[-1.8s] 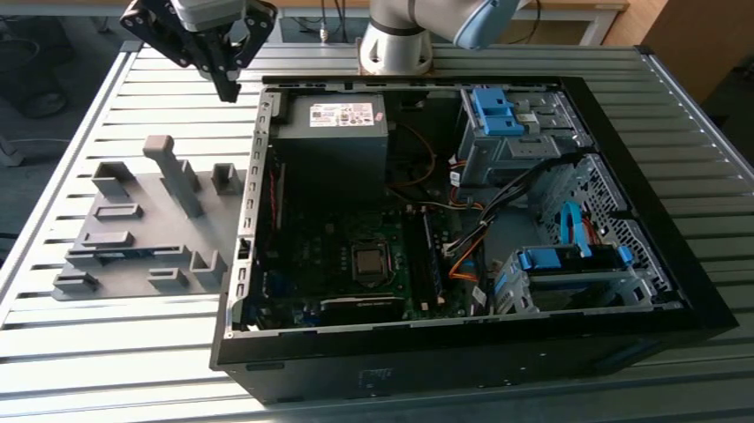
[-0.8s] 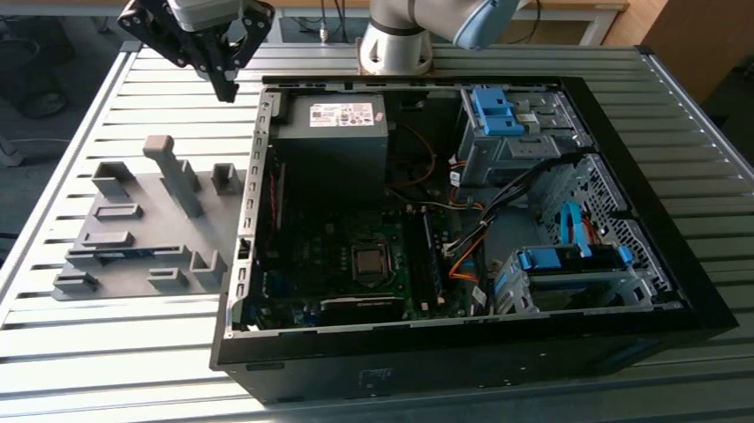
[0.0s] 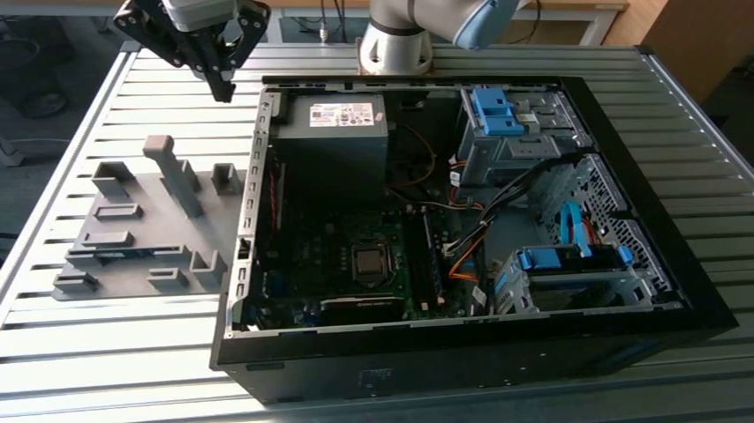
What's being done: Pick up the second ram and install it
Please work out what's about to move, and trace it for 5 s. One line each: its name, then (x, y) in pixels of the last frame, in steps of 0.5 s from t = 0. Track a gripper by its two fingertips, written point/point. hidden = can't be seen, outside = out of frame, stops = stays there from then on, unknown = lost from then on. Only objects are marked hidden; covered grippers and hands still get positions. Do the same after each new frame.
gripper: (232, 116)/(232, 116) (231, 116)/(230, 116) (230, 116)/(229, 116) (229, 116)/(228, 116) (227, 116)/(226, 116) (223, 116)/(222, 116) (219, 116)/(218, 116) (216, 118)/(215, 118) (213, 120)/(213, 120) (211, 121)/(210, 121) (206, 122)/(206, 122)

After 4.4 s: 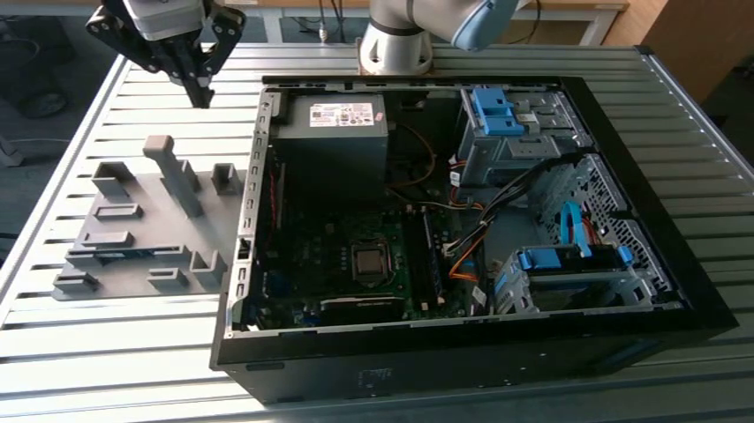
gripper: (212, 121)/(211, 121) (208, 122)/(207, 122) (200, 124)/(200, 123) (193, 127)/(193, 127) (189, 129)/(188, 129) (184, 131)/(184, 131) (180, 131)/(179, 131) (173, 132)/(173, 132) (168, 132)/(167, 132) (162, 133)/(161, 133) (149, 134)/(148, 134)

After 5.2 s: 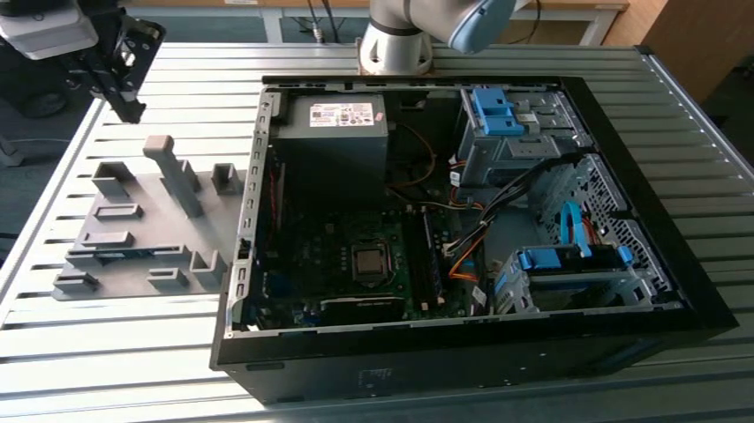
gripper: (146, 134)/(145, 134) (139, 136)/(138, 136) (130, 139)/(130, 139) (121, 143)/(120, 143) (112, 146)/(111, 146) (103, 148)/(102, 148) (92, 149)/(91, 149) (83, 150)/(82, 150) (74, 153)/(73, 153) (65, 156)/(64, 156) (54, 156)/(54, 156)

